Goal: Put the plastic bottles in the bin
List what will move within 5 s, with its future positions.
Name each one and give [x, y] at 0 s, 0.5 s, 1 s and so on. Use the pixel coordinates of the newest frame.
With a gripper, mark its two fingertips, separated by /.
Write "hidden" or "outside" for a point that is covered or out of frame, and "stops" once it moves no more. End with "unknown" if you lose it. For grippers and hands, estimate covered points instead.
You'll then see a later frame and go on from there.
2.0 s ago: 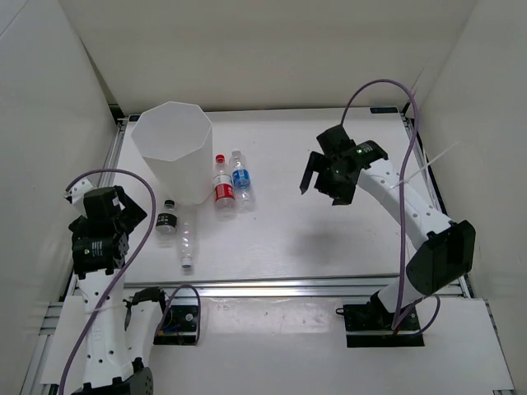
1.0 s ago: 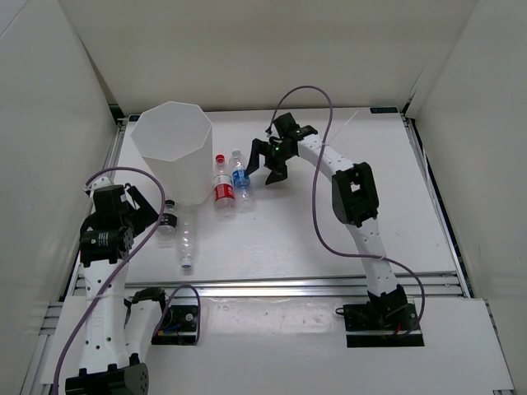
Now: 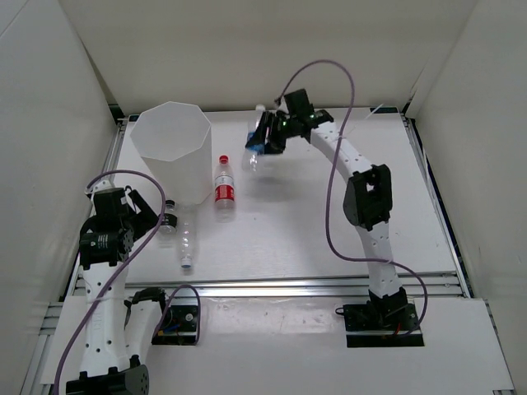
blue-label plastic bottle: [256, 139] [190, 69] [164, 156] hidden hidden hidden hidden hidden hidden hidden hidden
red-label plastic bottle: [224, 188] [227, 188] [224, 188] [226, 188] [227, 188] [228, 188] [227, 191] [234, 167] [220, 66] [197, 102] [171, 131]
robot's left gripper: [125, 236]/[151, 218] [132, 241]/[159, 224] [131, 239]/[159, 223] [130, 240]/[157, 223] [130, 240]/[157, 222] [135, 229]/[160, 212] [138, 229]/[163, 212] [135, 226]/[161, 209] [136, 226]/[162, 209] [138, 220]/[164, 205] [137, 219]/[163, 203]
robot's right gripper: [246, 147]/[256, 154] [175, 84]/[187, 84] [196, 111]/[224, 107] [244, 165]/[265, 171] [229, 173]/[246, 180] [224, 176]/[238, 185] [223, 183]/[231, 190] [238, 174]/[246, 180] [217, 59]/[225, 61] [195, 97]/[205, 101] [213, 73]/[231, 79]

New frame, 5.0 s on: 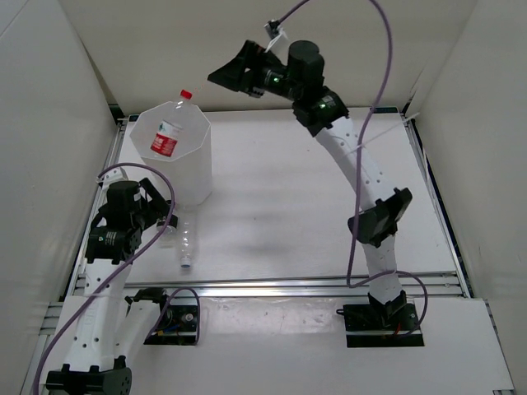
red-label plastic bottle: [170, 131] [178, 145] [179, 149] [179, 149] [179, 149] [179, 149] [179, 149] [178, 150] [184, 150] stops
small black-label plastic bottle: [166, 223] [166, 223] [166, 223] [166, 223] [166, 224] [153, 200] [120, 140] hidden hidden hidden hidden
clear unlabelled plastic bottle: [187, 239] [187, 239] [187, 239] [187, 239] [192, 239] [192, 240] [186, 240] [173, 240] [166, 240] [160, 240] [162, 238]
robot's left gripper: [137, 219]/[163, 203] [143, 235]/[168, 220] [146, 229]/[170, 215] [150, 225]/[175, 214] [158, 235]/[172, 228] [157, 228]/[171, 218] [124, 155]/[138, 140] [155, 134]/[176, 114] [143, 187]/[168, 172] [143, 222]/[169, 210] [145, 239]/[170, 227]
robot's right gripper: [210, 76]/[227, 82] [240, 87]/[260, 90] [247, 95]/[265, 100] [258, 90]/[275, 96] [262, 101]/[279, 109] [260, 102]/[277, 110] [256, 115]/[270, 123] [253, 120]/[265, 129] [253, 124]/[265, 133] [253, 125]/[265, 134] [264, 121]/[276, 132]

